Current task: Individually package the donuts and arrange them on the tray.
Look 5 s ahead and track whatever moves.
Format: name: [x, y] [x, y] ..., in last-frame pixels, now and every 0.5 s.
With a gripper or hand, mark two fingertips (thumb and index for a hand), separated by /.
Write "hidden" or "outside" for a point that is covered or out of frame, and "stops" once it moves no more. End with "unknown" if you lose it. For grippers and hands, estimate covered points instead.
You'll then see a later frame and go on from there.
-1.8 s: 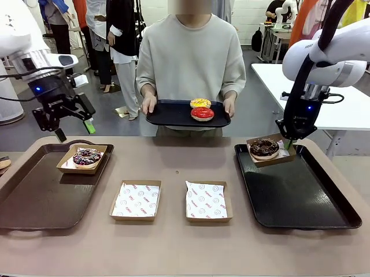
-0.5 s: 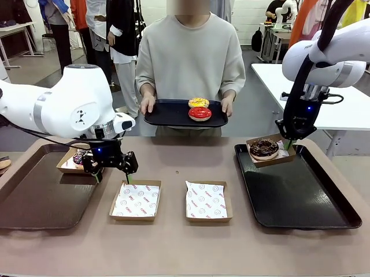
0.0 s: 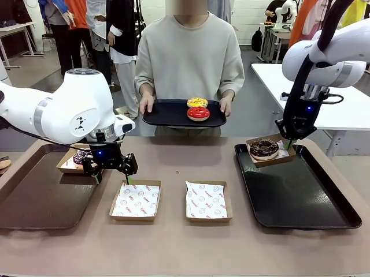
chocolate donut: [264, 149] [264, 149] [261, 155] [261, 156] [259, 157] [256, 157] stops
paper-lined cardboard box: [271, 151] [271, 151] [268, 155] [267, 156] [264, 157] [262, 158] [262, 160] stops
paper-lined cardboard box: [136, 201] [136, 201] [136, 201] [136, 201] [136, 201] [136, 201] [136, 201] [136, 201] [137, 200] [136, 199] [134, 167]
robot's left gripper: [128, 182]/[101, 182] [128, 182]/[101, 182] [131, 185]/[103, 186] [130, 189]/[102, 190] [130, 192]/[102, 193] [132, 194]/[104, 194] [127, 195]/[111, 196] [128, 197]/[112, 197] [122, 197]/[120, 197] [120, 196]/[119, 196] [115, 161]/[114, 161]
robot's right gripper: [287, 148]/[287, 148] [287, 148]/[287, 148] [285, 152]/[284, 152] [284, 152]/[284, 152] [281, 153]/[281, 153] [279, 155]/[278, 155] [286, 153]/[269, 152] [289, 153]/[265, 151] [289, 152]/[265, 150] [289, 147]/[265, 143] [302, 140]/[288, 124]

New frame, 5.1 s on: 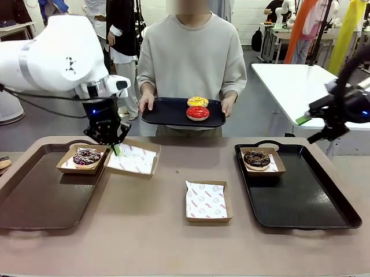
yellow donut: [198, 103] [197, 102] [197, 103] [194, 103] [177, 100] [158, 130] [152, 140] [149, 140] stops
red donut: [198, 113] [197, 112] [199, 114] [199, 117] [199, 117] [202, 117] [202, 117] [198, 116] [191, 115] [189, 116] [192, 115]
paper-lined cardboard box: [134, 159] [145, 141] [148, 139] stops
small black serving tray: [184, 112] [183, 111] [185, 113] [186, 116] [187, 117] [189, 117] [189, 117] [184, 116] [178, 116] [176, 116] [179, 116]
hand on the left: [150, 110]/[142, 112] [159, 101]/[153, 106] [191, 101]/[202, 99] [188, 105]/[202, 105] [172, 103]/[184, 99] [173, 127]/[162, 132] [169, 138]/[157, 142] [157, 110]/[152, 115] [140, 113]/[135, 118] stops
hand on the right: [223, 111]/[227, 116] [223, 110]/[227, 115] [223, 111]/[228, 116] [224, 113]/[228, 117] [224, 112]/[229, 117] [226, 112]/[231, 117] [226, 112]/[231, 116] [222, 112]/[226, 116] [216, 112]/[220, 117] [214, 113]/[219, 118] [217, 113]/[222, 117]
robot's left gripper: [116, 154]/[116, 154] [129, 136]/[128, 136] [133, 136]/[132, 136] stops
robot's right gripper: [309, 141]/[298, 124] [341, 154]/[340, 131] [347, 167]/[348, 142] stops

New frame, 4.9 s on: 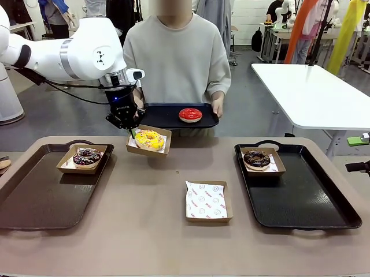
yellow donut: [149, 140] [149, 140] [146, 137] [109, 135] [80, 149] [70, 160] [68, 162] [65, 164] [51, 171] [47, 178] [53, 183]
red donut: [190, 115] [199, 115] stops
paper-lined cardboard box: [149, 141] [149, 141] [146, 138] [102, 135] [72, 149] [62, 160] [59, 162] [57, 163] [43, 171] [39, 178] [45, 183]
small black serving tray: [177, 115] [186, 116] stops
hand on the left: [140, 113]/[135, 117] [147, 115]/[140, 117] [149, 113]/[143, 115] stops
hand on the right: [215, 113]/[220, 117] [224, 113]/[228, 118] [226, 112]/[231, 117] [227, 111]/[231, 116] [227, 111]/[231, 116] [227, 112]/[232, 117] [227, 112]/[232, 117] [227, 112]/[232, 117] outside outside outside
robot's left gripper: [133, 137]/[133, 137] [133, 137]/[133, 137] [131, 133]/[130, 133] [85, 128]/[85, 128] [54, 142]/[54, 143] [46, 154]/[46, 154] [46, 154]/[46, 154] [44, 156]/[43, 156] [22, 166]/[22, 167] [20, 175]/[19, 175] [25, 178]/[25, 178]
robot's right gripper: [347, 167]/[348, 143] [347, 167]/[348, 143] [340, 166]/[336, 143] [287, 144]/[267, 125] [251, 161]/[225, 149] [246, 173]/[219, 162] [246, 171]/[220, 160] [248, 177]/[220, 172] [239, 194]/[210, 194] [241, 196]/[212, 195] [243, 201]/[214, 200]

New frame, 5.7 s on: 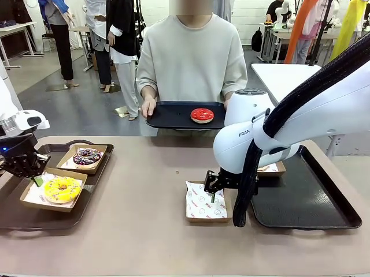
paper-lined cardboard box: [54, 190] [55, 193] [57, 194] stops
paper-lined cardboard box: [208, 201] [208, 201] [208, 201] [208, 201] [207, 201] [206, 201] [206, 191] [206, 173] [209, 146] [211, 137] [212, 139]
hand on the left: [150, 114]/[145, 117] [150, 114]/[145, 117] [150, 114]/[145, 117] [150, 114]/[145, 117] [149, 114]/[144, 117] [149, 114]/[144, 117] [150, 114]/[144, 116] [150, 113]/[144, 116] [150, 112]/[145, 115] [167, 98]/[161, 105] [190, 108]/[199, 107]
hand on the right: [227, 112]/[231, 117] [227, 112]/[231, 117] [227, 112]/[231, 117] [227, 112]/[231, 117] [227, 112]/[231, 117] [227, 112]/[231, 117] outside outside [225, 107]/[230, 112] stops
robot's left gripper: [38, 184]/[38, 184] [40, 187]/[40, 187] [43, 188]/[42, 188] [51, 188]/[35, 188] [54, 187]/[30, 188] [55, 186]/[28, 187] [55, 184]/[26, 186] [48, 153]/[25, 169] [7, 119]/outside outside outside
robot's right gripper: [243, 203]/[214, 201] [243, 203]/[214, 200] [242, 204]/[213, 201] [232, 206]/[222, 205] [226, 206]/[226, 206] [227, 205]/[226, 205] [226, 205]/[226, 205] [227, 180]/[226, 180] [231, 144]/[230, 144] [230, 137]/[229, 137] [230, 140]/[230, 140]

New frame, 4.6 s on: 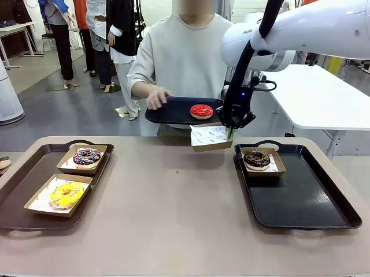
red donut: [201, 111] [200, 111] [198, 110] [206, 124] [209, 135] [209, 139] [209, 140] [228, 140] [271, 156] [279, 171] [279, 174]
paper-lined cardboard box: [212, 137] [212, 139] [212, 139] [212, 139] [212, 140] [212, 140] [212, 140] [232, 140] [277, 156] [285, 170] [285, 173]
small black serving tray: [187, 111] [186, 111] [184, 111] [186, 113] [187, 114] [186, 115] [181, 116] [179, 117] [181, 115] [200, 111] [231, 102]
hand on the left: [172, 95]/[165, 103] [194, 111]/[207, 108] [194, 112]/[207, 107] [211, 120]/[212, 124] [219, 129]/[215, 135] [180, 119]/[175, 126] [146, 113]/[140, 117] [141, 115]/[136, 119] [142, 114]/[138, 118] [164, 112]/[160, 118] [206, 107]/[203, 113]
hand on the right: [224, 106]/[228, 111] [223, 106]/[227, 111] [222, 106]/[227, 111] [222, 106]/[227, 111] [223, 107]/[227, 112] [223, 108]/[227, 113] [219, 111]/[224, 115] [219, 113]/[223, 118] [221, 110]/[225, 115] [235, 104]/[240, 106] [251, 92]/[257, 94]
robot's right gripper: [230, 137]/[229, 137] [230, 140]/[229, 140] [230, 140]/[229, 140] [230, 140]/[229, 140] [230, 140]/[229, 140] [230, 140]/[229, 140] [230, 140]/[229, 140] [247, 139]/[246, 139] [303, 157]/[302, 157] [308, 174]/[308, 174] [306, 175]/[305, 175]

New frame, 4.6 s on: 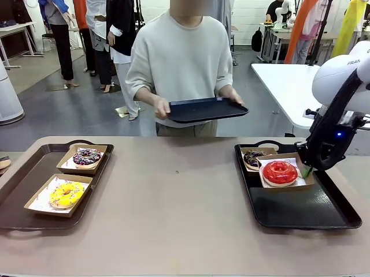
red donut: [279, 174] [279, 174] [278, 177] [275, 186] [274, 195] [274, 199] stops
paper-lined cardboard box: [285, 173] [285, 173] [284, 176] [281, 185] [279, 194] [279, 198] stops
small black serving tray: [205, 110] [238, 100] [263, 96] [284, 96] [298, 98] [304, 99] [307, 102] [310, 104] [312, 106] stops
hand on the left: [169, 112]/[165, 118] [215, 106]/[212, 112] [256, 105]/[252, 110] [293, 109]/[287, 112] [310, 109]/[305, 113] [317, 109]/[312, 115] [319, 111]/[315, 116] [322, 113]/[317, 118] [323, 114]/[320, 119] stops
hand on the right: [239, 102]/[243, 104] [254, 90]/[260, 92] [263, 83]/[269, 84] [272, 85]/[278, 85] [283, 87]/[288, 85] [288, 89]/[293, 87] [291, 91]/[295, 89] [294, 93]/[297, 91] stops
robot's right gripper: [306, 175]/[306, 175] [306, 175]/[305, 175] [305, 176]/[304, 176] [301, 186]/[301, 186] [300, 197]/[300, 197] [313, 198]/[288, 194] [315, 195]/[288, 191] [318, 191]/[290, 186] [353, 163]/[330, 148] outside outside

